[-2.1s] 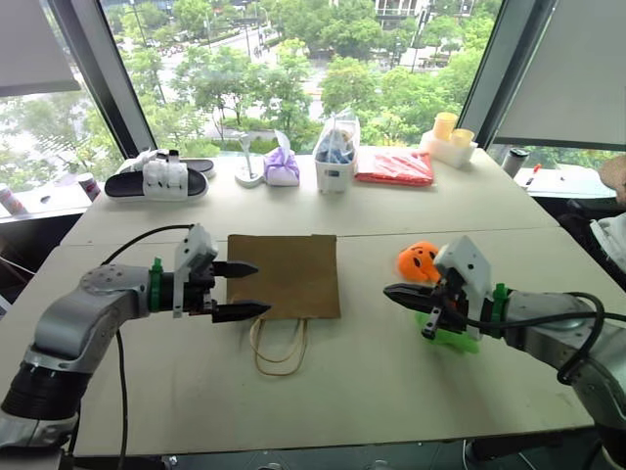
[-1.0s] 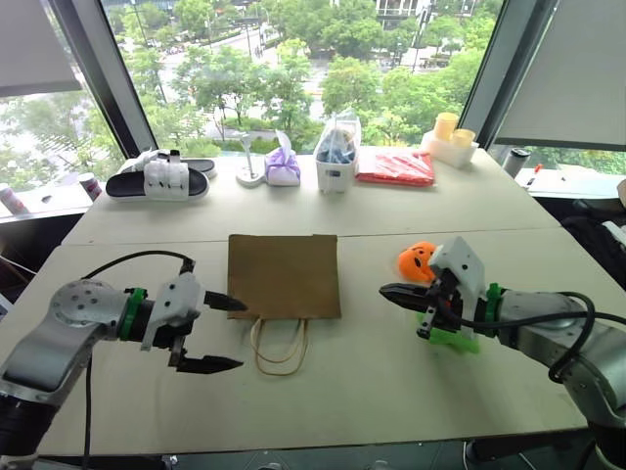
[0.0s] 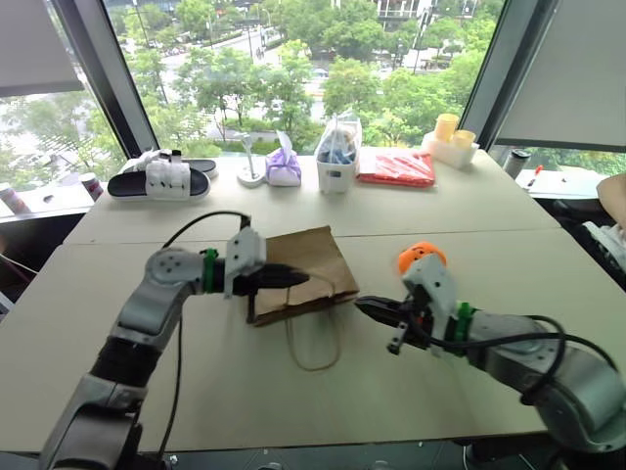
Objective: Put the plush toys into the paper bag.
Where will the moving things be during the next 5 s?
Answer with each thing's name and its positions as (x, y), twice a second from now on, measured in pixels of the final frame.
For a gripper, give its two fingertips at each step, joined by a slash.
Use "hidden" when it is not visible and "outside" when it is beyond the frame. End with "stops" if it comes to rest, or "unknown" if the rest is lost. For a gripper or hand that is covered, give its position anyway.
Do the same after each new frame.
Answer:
brown paper bag: (297, 276) (295, 274) (293, 272) (292, 269) (284, 254) (279, 249) (288, 262) (296, 263) (294, 263) stops
green plush toy: hidden (438, 319) (438, 319) (438, 319) (438, 319) (438, 319) (438, 319) (421, 313) (380, 296) (338, 279) (313, 269)
left gripper: (309, 276)/(309, 278) (317, 262)/(317, 265) (309, 256)/(309, 259) (307, 250)/(307, 253) (282, 188)/(282, 190) (271, 159)/(272, 162) (297, 204)/(298, 208) (305, 209)/(306, 212) (307, 207)/(308, 210) (308, 204)/(309, 207) (307, 201)/(308, 204)
right gripper: (355, 303)/(356, 300) (314, 294)/(316, 292) (313, 302)/(315, 299) (294, 291)/(296, 289) (290, 281)/(293, 278) (297, 280)/(301, 276) (340, 288)/(357, 278) (378, 297)/(413, 279) (348, 288)/(376, 270) (318, 280)/(339, 262) (306, 269)/(326, 247)

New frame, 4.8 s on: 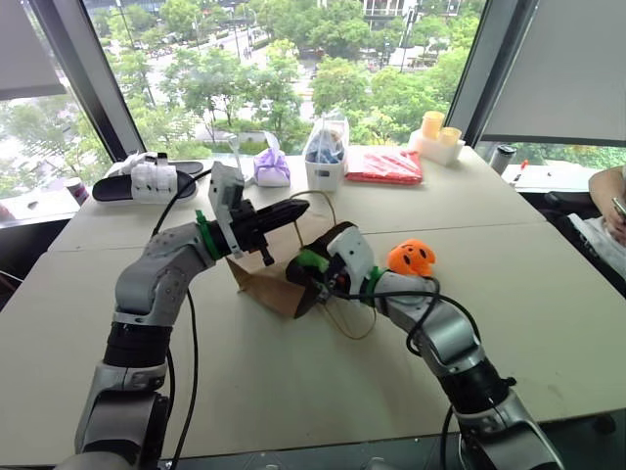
brown paper bag: (291, 264) (289, 265) (288, 267) (290, 269) (290, 269) (291, 269) (291, 269) (292, 270) (292, 271) (293, 271) (322, 246)
green plush toy: (315, 267) (310, 271) (306, 279) (307, 284) (309, 284) (311, 284) (312, 284) (312, 286) (312, 288) (312, 290) (324, 242)
orange plush toy: (414, 259) (414, 259) (414, 259) (410, 258) (379, 257) (349, 256) (319, 255) (315, 259) (312, 264) (310, 267) hidden
left gripper: (308, 202)/(309, 205) (306, 199)/(307, 202) (304, 197)/(305, 200) (306, 200)/(307, 203) (309, 199)/(310, 202) (311, 198)/(312, 201) (313, 197)/(314, 200) (312, 195)/(313, 198) (310, 194)/(311, 197) (309, 193)/(310, 196) (310, 162)/(311, 164)
right gripper: (302, 271)/(319, 254) (313, 265)/(337, 236) (345, 242)/(376, 212) (388, 265)/(409, 246) (362, 263)/(380, 246) (336, 261)/(352, 246) (309, 258)/(323, 245) (327, 278)/(341, 263) (345, 297)/(360, 282) (362, 308)/(371, 298) (364, 224)/(365, 221)

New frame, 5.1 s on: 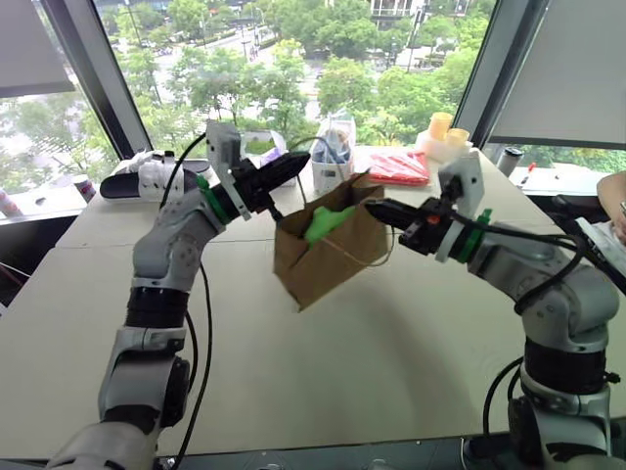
brown paper bag: (329, 240) (343, 252) (348, 254) (352, 256) (354, 257) (354, 257) (354, 257) (355, 257) (356, 257) (365, 259) (359, 265)
green plush toy: (327, 230) (335, 246) (338, 247) (340, 248) (341, 249) (341, 249) (344, 248) (349, 247) (353, 247) (364, 250) (360, 256)
left gripper: (310, 154)/(311, 157) (334, 181)/(334, 184) (313, 190)/(319, 201) (289, 186)/(303, 207) (276, 210)/(290, 237) (283, 223)/(295, 254) (291, 224)/(304, 254) (298, 227)/(312, 254) (309, 237)/(319, 257) (319, 251)/(322, 258) (312, 259)/(313, 262)
right gripper: (364, 205)/(365, 202) (352, 227)/(354, 223) (365, 232)/(378, 220) (381, 233)/(408, 210) (410, 243)/(439, 220) (385, 276)/(399, 265) (339, 282)/(341, 278) (330, 288)/(332, 285) (349, 283)/(351, 280) (417, 276)/(419, 274) (455, 265)/(457, 262)

